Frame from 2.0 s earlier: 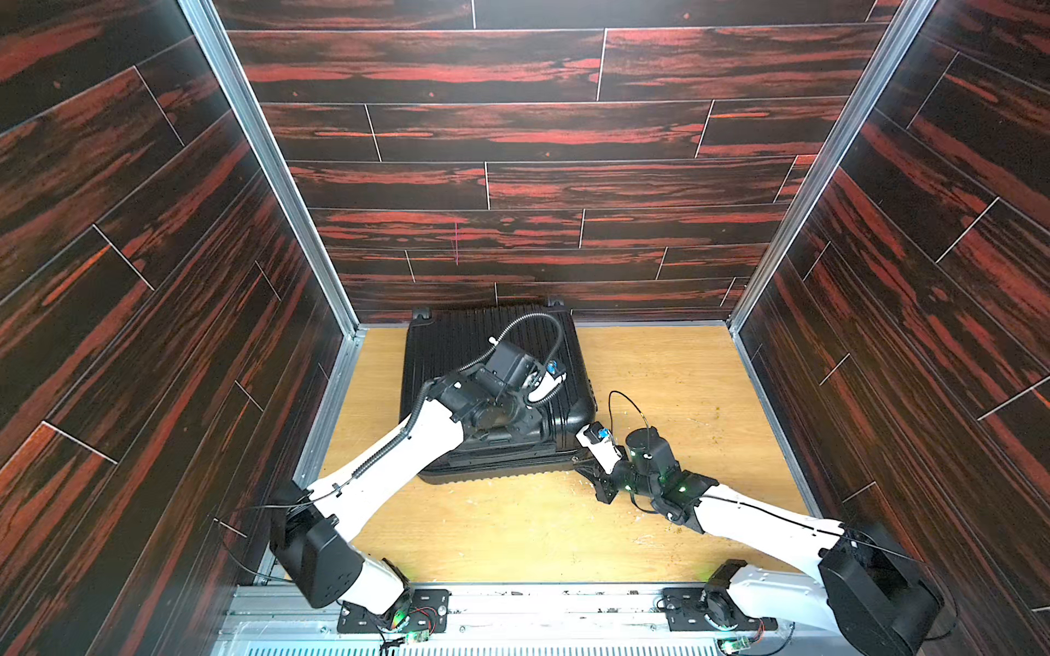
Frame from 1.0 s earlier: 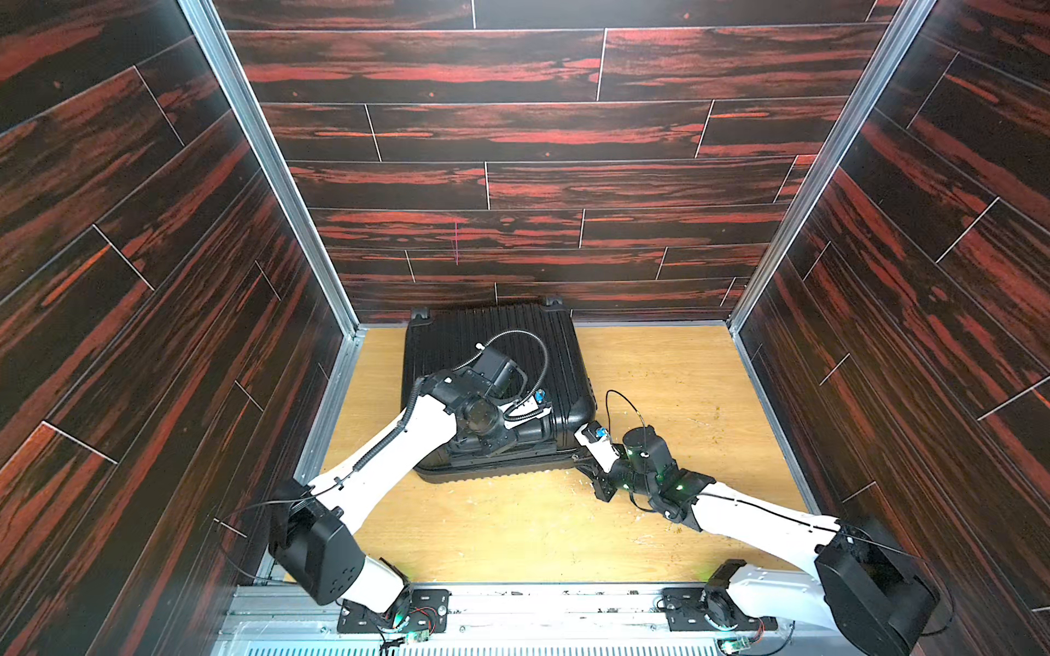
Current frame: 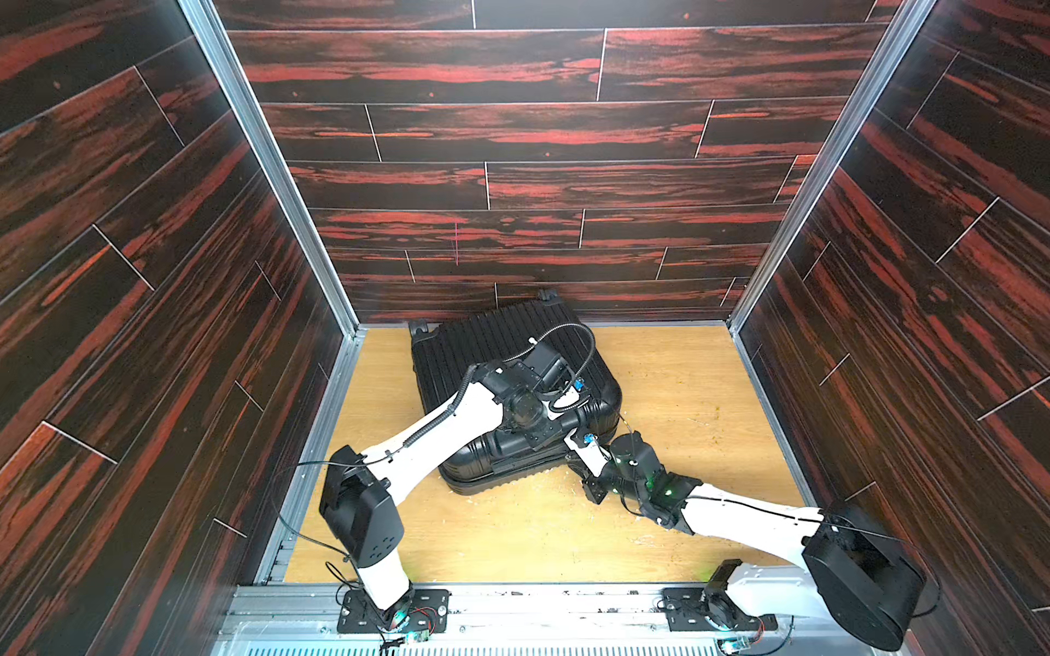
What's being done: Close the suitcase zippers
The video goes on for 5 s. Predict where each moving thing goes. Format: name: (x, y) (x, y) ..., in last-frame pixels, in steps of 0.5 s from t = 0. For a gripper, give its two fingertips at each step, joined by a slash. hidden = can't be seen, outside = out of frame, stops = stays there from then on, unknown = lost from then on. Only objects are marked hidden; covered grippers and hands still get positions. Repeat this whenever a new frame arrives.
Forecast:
left gripper: (555, 428)/(540, 436) (573, 413)/(558, 423) (580, 409)/(565, 418) (582, 407)/(568, 417) (582, 407)/(567, 417) (578, 408)/(563, 418) (572, 410)/(557, 420) (572, 410)/(557, 420) (578, 402)/(563, 412) (567, 375)/(552, 384) (475, 336)/(461, 340)
right gripper: (568, 461)/(571, 458) (559, 461)/(563, 458) (554, 460)/(557, 456) (551, 459)/(555, 456) (553, 461)/(556, 458) (560, 462)/(563, 459) (565, 461)/(568, 458) (548, 466)/(551, 463) (533, 469)/(536, 466) stops

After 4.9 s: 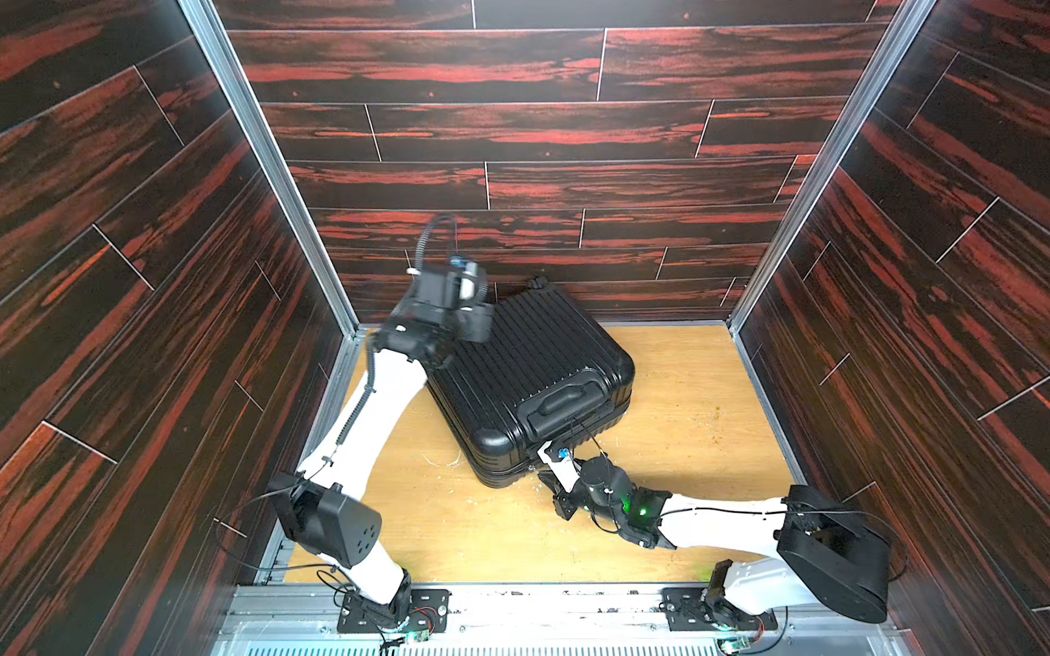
black hard-shell suitcase: (527, 384) (527, 384) (523, 385) (509, 389) (507, 390) (507, 390) (507, 390) (507, 390) (511, 390) (519, 387) (527, 384)
left gripper: (487, 336)/(472, 339) (427, 336)/(417, 341) (424, 352)/(413, 358) (412, 382)/(399, 388) (410, 389)/(397, 395) (410, 389)/(397, 395) (449, 418)/(432, 430) (494, 468)/(470, 481) (529, 492)/(513, 505) (544, 470)/(534, 484) (550, 461)/(538, 476)
right gripper: (538, 474)/(541, 471) (540, 476)/(543, 472) (551, 469)/(555, 466) (566, 461)/(569, 458) (568, 462)/(571, 459) (565, 461)/(568, 458) (565, 461)/(569, 458) (567, 461)/(570, 458) (572, 461)/(576, 458) (581, 466)/(585, 462) (586, 466)/(589, 462)

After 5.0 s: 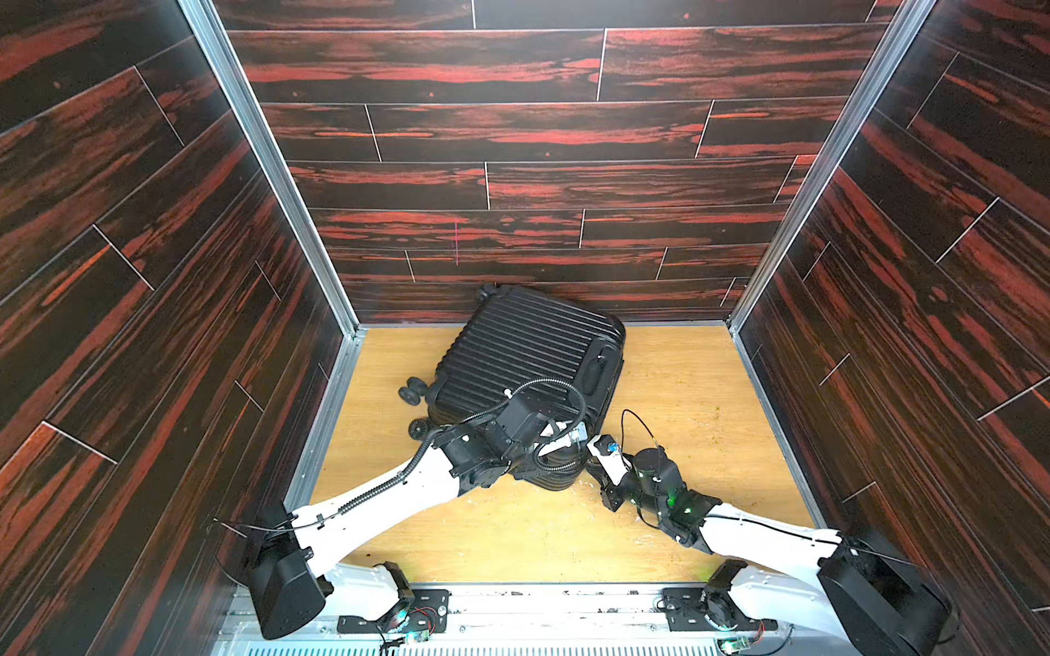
black hard-shell suitcase: (527, 384) (555, 377) (587, 380) (589, 380) (589, 380) (581, 379) (561, 369) (561, 369) (561, 369) (561, 371) (535, 380)
left gripper: (550, 461)/(538, 476) (553, 453)/(540, 467) (548, 450)/(532, 464) (522, 365)/(509, 382) (500, 338)/(489, 345) (487, 349)/(475, 356) (462, 393)/(450, 400) (461, 387)/(446, 394) (469, 324)/(454, 327) (468, 349)/(454, 355) (446, 391)/(431, 398)
right gripper: (586, 466)/(589, 462) (581, 471)/(584, 467) (576, 477)/(579, 474) (580, 476)/(584, 472) (581, 476)/(584, 472) (583, 469)/(587, 466) (601, 449)/(604, 446) (603, 448)/(606, 445) (605, 449)/(610, 446) (605, 449)/(610, 446) (612, 443)/(616, 439)

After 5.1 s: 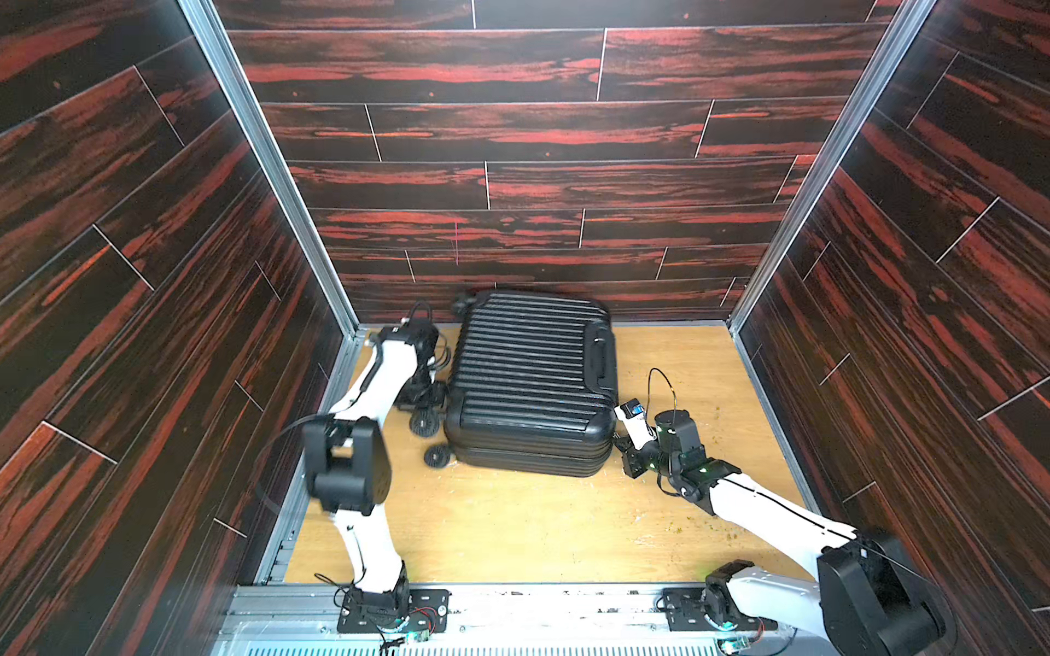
left gripper: (441, 400)/(427, 407) (430, 412)/(412, 413) (545, 453)/(522, 466) (569, 460)/(543, 467) (590, 461)/(565, 468) (600, 458)/(577, 467) (545, 430)/(525, 437) (436, 387)/(420, 394) (432, 405)/(414, 410) (442, 421)/(428, 429) (459, 433)/(451, 444)
right gripper: (614, 441)/(617, 438) (600, 441)/(604, 438) (600, 441)/(604, 438) (603, 443)/(606, 440) (614, 452)/(617, 449) (612, 457)/(615, 454) (605, 458)/(608, 455) (600, 462)/(604, 459) (602, 462)/(605, 459) (612, 453)/(615, 450) (619, 443)/(622, 440)

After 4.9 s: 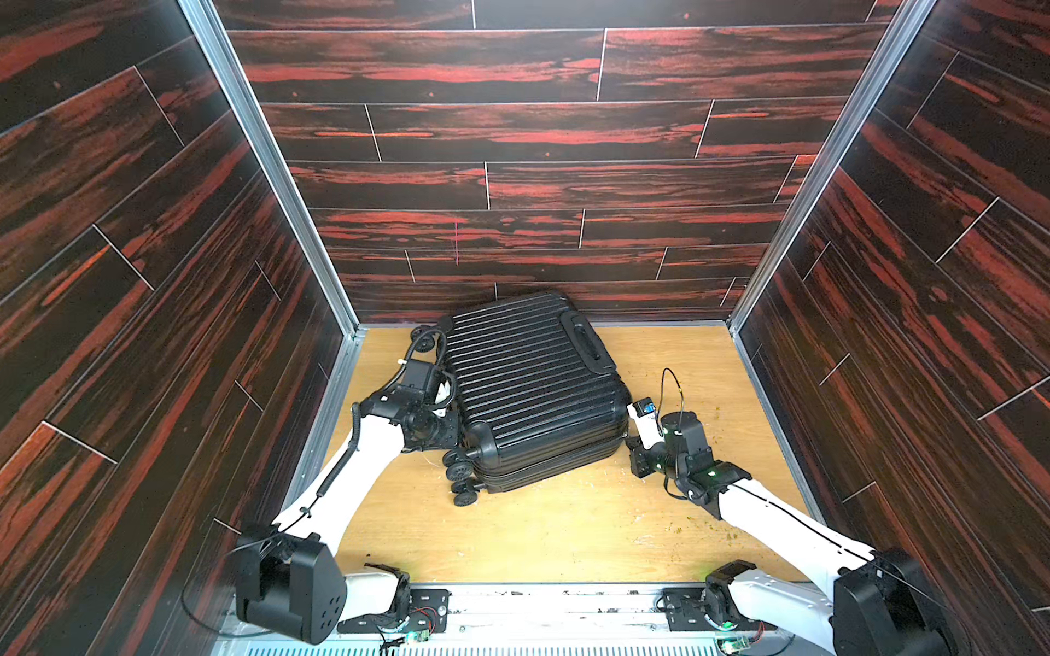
black hard-shell suitcase: (533, 390) (538, 388) (550, 383) (563, 380) stops
left gripper: (458, 433)/(450, 444) (466, 433)/(458, 445) (482, 435)/(474, 448) (496, 437)/(488, 451) (498, 435)/(490, 448) (496, 435)/(488, 448) (489, 435)/(479, 449) (467, 423)/(411, 430) (444, 425)/(359, 433) (434, 416)/(370, 432) (424, 415)/(371, 425)
right gripper: (625, 441)/(628, 438) (593, 452)/(596, 449) (554, 465)/(557, 462) (524, 475)/(527, 472) (519, 474)/(523, 471) (516, 475)/(520, 472) (524, 485)/(529, 479) (561, 485)/(585, 476) (620, 463)/(664, 459) (685, 433)/(726, 427) (694, 416)/(738, 420)

